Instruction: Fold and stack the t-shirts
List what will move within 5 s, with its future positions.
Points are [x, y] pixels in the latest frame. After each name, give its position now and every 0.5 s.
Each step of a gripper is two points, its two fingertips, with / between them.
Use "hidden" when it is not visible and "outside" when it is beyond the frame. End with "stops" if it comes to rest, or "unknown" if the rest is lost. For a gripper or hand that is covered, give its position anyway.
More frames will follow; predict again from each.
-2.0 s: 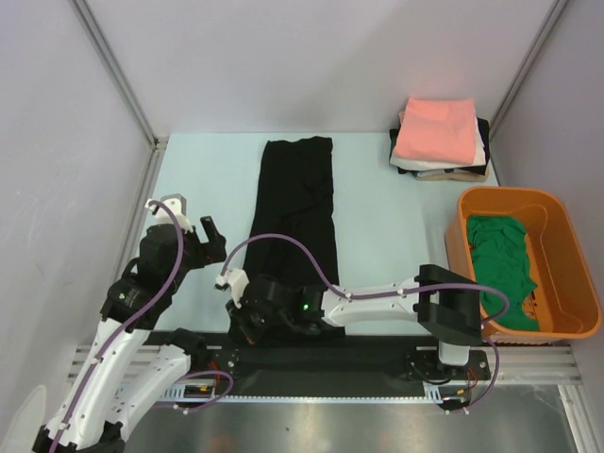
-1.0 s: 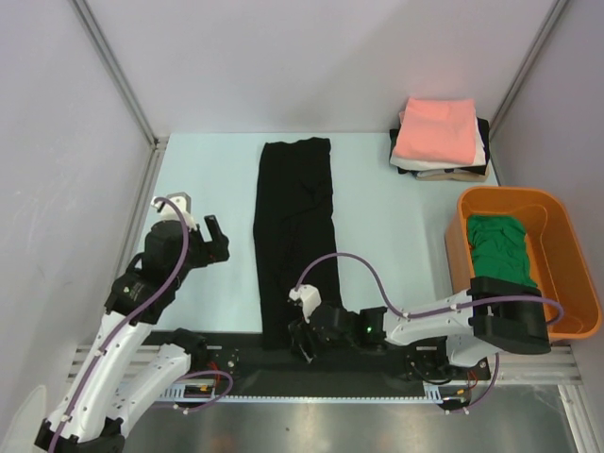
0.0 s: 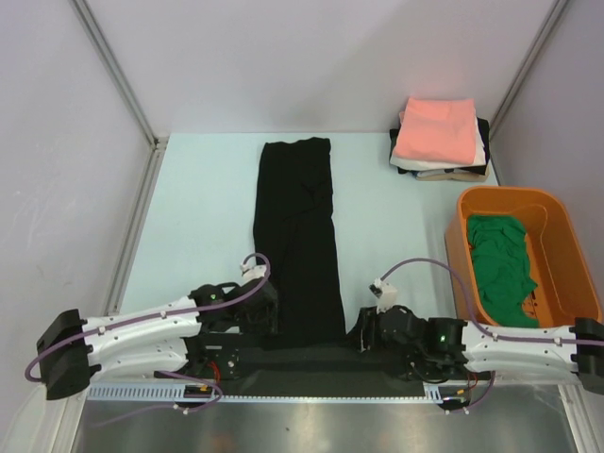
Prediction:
black t-shirt with blue star print: [297, 243] [297, 243] [297, 243] [297, 243] [297, 244] [296, 241] [296, 219] [295, 208] stops
robot's left gripper: [265, 329]/[283, 328] [268, 339]/[282, 338] [264, 340]/[286, 337] [261, 341]/[281, 339] [277, 337]/[277, 337] [279, 327]/[279, 327] [272, 265]/[272, 265] [265, 219]/[265, 219] [268, 201]/[268, 201] [260, 186]/[278, 181] [232, 222]/[255, 214]
robot's right gripper: [345, 338]/[358, 336] [339, 338]/[348, 336] [337, 338]/[347, 336] [337, 338]/[346, 336] [339, 335]/[340, 335] [326, 333]/[326, 333] [333, 271]/[333, 271] [332, 226]/[332, 226] [326, 209]/[326, 209] [320, 185]/[336, 188] [330, 220]/[350, 224]

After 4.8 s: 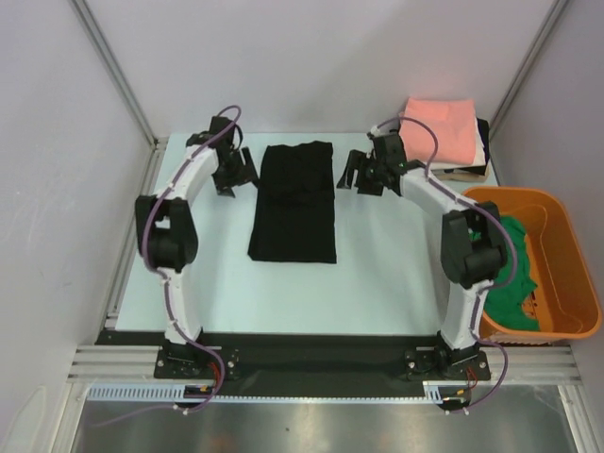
black t-shirt with blue star print: [294, 203] [294, 203] [295, 204] [300, 213] [305, 236] [307, 231] [307, 223] [306, 217] stops
robot's left gripper: [237, 195]/[258, 186] [239, 261]/[262, 250] [255, 259]/[268, 252] [268, 259]/[268, 259] [266, 288]/[266, 288] [269, 247]/[269, 247] [267, 210]/[267, 210] [268, 188]/[268, 188] [269, 183]/[269, 183] [250, 166]/[267, 156] [287, 229]/[302, 223]
robot's right gripper: [338, 186]/[358, 191] [328, 253]/[346, 258] [325, 256]/[334, 259] [334, 264]/[334, 264] [349, 290]/[349, 290] [362, 244]/[362, 244] [355, 210]/[355, 210] [349, 191]/[349, 191] [345, 182]/[345, 182] [335, 161]/[356, 168] [314, 238]/[324, 244]

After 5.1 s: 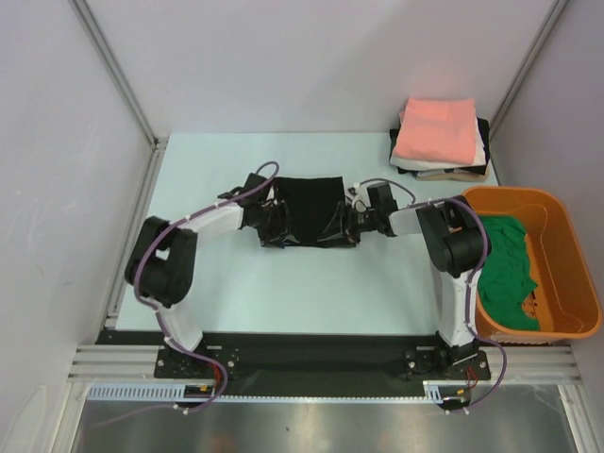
black t-shirt with blue star print: [306, 212] [306, 212] [306, 212] [306, 212] [312, 208] [332, 195] [363, 179] [405, 140] [424, 123] [430, 120] [433, 123]
robot's left gripper: [285, 245]/[298, 239] [261, 247]/[275, 241] [222, 228]/[245, 224] [204, 240]/[229, 237] [202, 240]/[227, 237] [202, 241]/[227, 237] [203, 242]/[227, 238] [206, 243]/[230, 239] [208, 243]/[231, 240] stops
robot's right gripper: [319, 239]/[326, 246] [322, 236]/[330, 246] [348, 181]/[366, 189] [342, 187]/[359, 197] [324, 198]/[328, 200] [341, 188]/[341, 188] [380, 149]/[381, 149] [412, 115]/[412, 115] [438, 97]/[439, 97] [450, 94]/[450, 94] [460, 97]/[460, 97]

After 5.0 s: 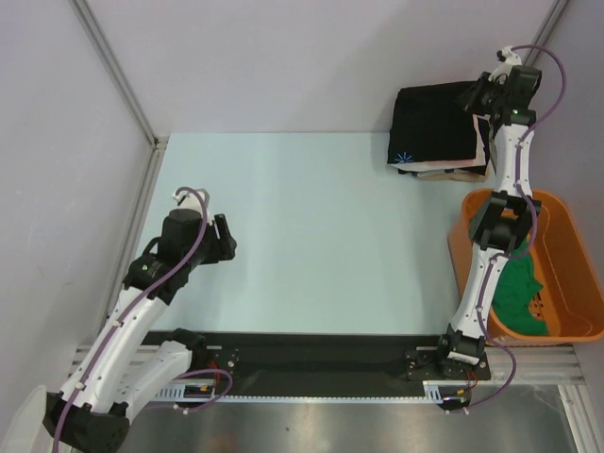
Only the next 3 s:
robot's left gripper: [212, 245]/[235, 242] [212, 245]/[235, 242] [209, 243]/[231, 241] [206, 242]/[230, 240] [198, 242]/[232, 238] stops
robot's right gripper: [460, 98]/[460, 98] [463, 103]/[463, 103] [460, 105]/[486, 114] [519, 72]/[549, 89] [441, 92]/[469, 107] [391, 186]/[421, 190] [439, 219]/[471, 232]

